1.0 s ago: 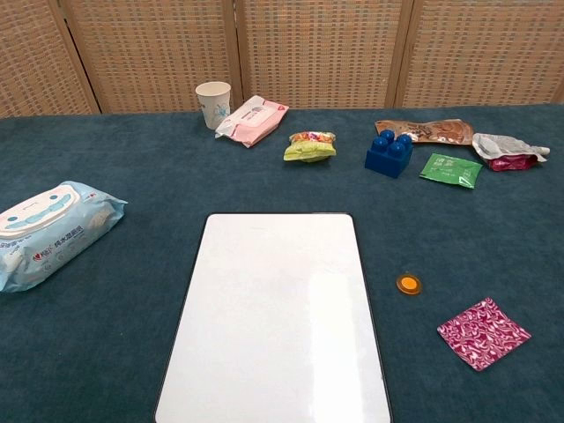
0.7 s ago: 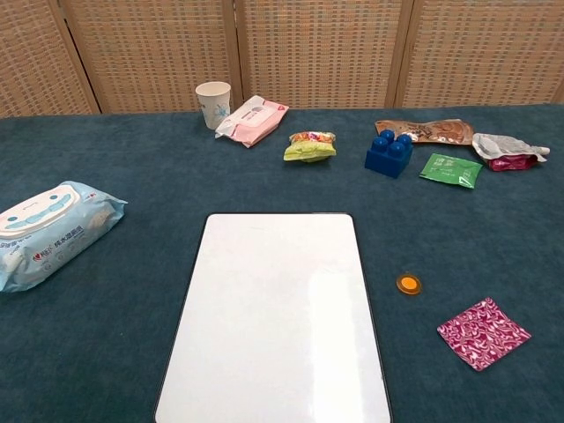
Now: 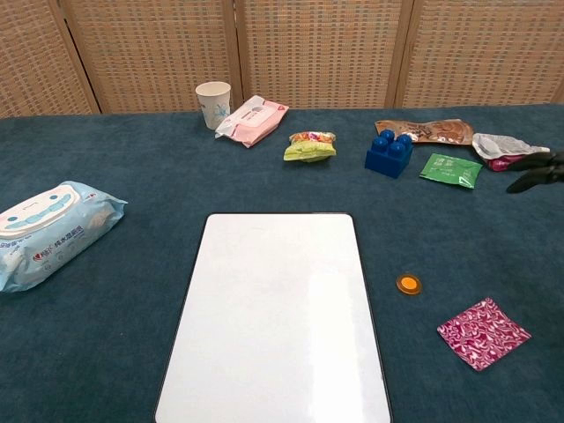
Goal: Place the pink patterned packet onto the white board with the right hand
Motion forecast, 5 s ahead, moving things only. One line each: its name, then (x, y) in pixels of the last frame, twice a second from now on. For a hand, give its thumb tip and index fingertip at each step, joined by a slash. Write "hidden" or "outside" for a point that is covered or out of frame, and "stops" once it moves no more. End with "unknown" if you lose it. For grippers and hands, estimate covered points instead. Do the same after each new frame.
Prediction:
pink patterned packet: (484, 333) (484, 333) (484, 333) (484, 333) (484, 334) (483, 335) (458, 315) (390, 285) (332, 299) (333, 312) (333, 312)
right robot hand: (562, 269)/(509, 190) (531, 332)/(457, 269) (514, 354)/(445, 296) (515, 363)/(445, 307) (511, 363)/(450, 312) (500, 356)/(456, 317) (477, 335)/(435, 297) (409, 306)/(369, 269) (356, 316)/(311, 266) (380, 293)/(319, 221) (412, 287)/(388, 254)

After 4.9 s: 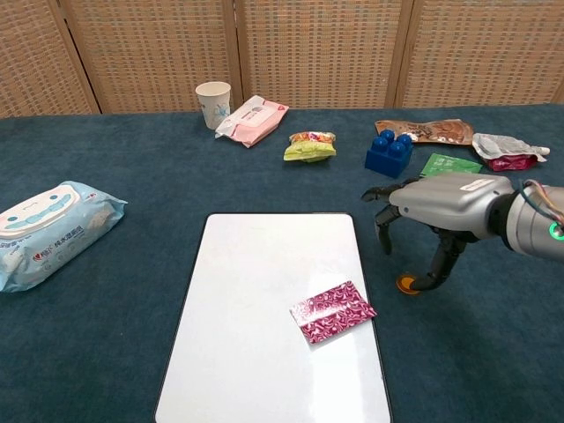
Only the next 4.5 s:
round orange magnet: (409, 284) (409, 284) (409, 284) (409, 284) (410, 285) (405, 279) (369, 272) (331, 296) (329, 313) (330, 315)
right robot hand: (412, 286)/(388, 252) (411, 291)/(389, 261) (411, 295)/(390, 267) (412, 297)/(393, 271) (413, 299)/(400, 275) (409, 293)/(397, 269) (372, 287)/(362, 263) (333, 312)/(324, 286) (341, 327)/(297, 260) (396, 239)/(342, 146)

